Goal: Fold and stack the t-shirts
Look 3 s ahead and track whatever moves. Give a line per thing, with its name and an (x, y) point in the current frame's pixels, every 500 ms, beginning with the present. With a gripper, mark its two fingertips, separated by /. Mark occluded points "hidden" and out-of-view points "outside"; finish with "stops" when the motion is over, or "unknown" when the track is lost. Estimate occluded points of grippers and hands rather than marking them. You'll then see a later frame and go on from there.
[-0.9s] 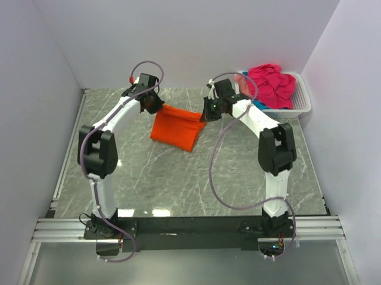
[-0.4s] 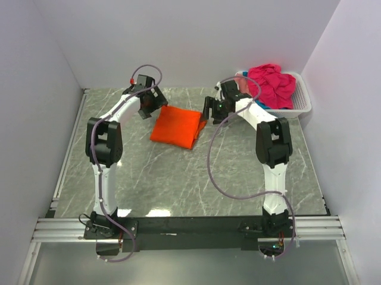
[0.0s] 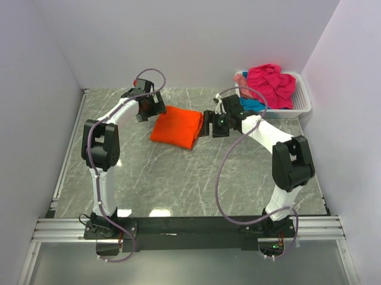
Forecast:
folded orange t-shirt: (177, 126) (177, 126) (176, 127) (135, 119) (113, 112) (108, 111) (108, 111)
robot's left gripper: (149, 120)/(165, 113) (158, 126)/(164, 124) (160, 126)/(160, 126) (116, 116)/(116, 116) (91, 109)/(91, 109) (77, 105)/(95, 101) (113, 100)/(132, 89)
robot's right gripper: (200, 135)/(212, 136) (204, 134)/(217, 133) (209, 137)/(224, 136) (218, 134)/(234, 133) (222, 135)/(239, 134) (223, 135)/(239, 135) (232, 135)/(249, 137)

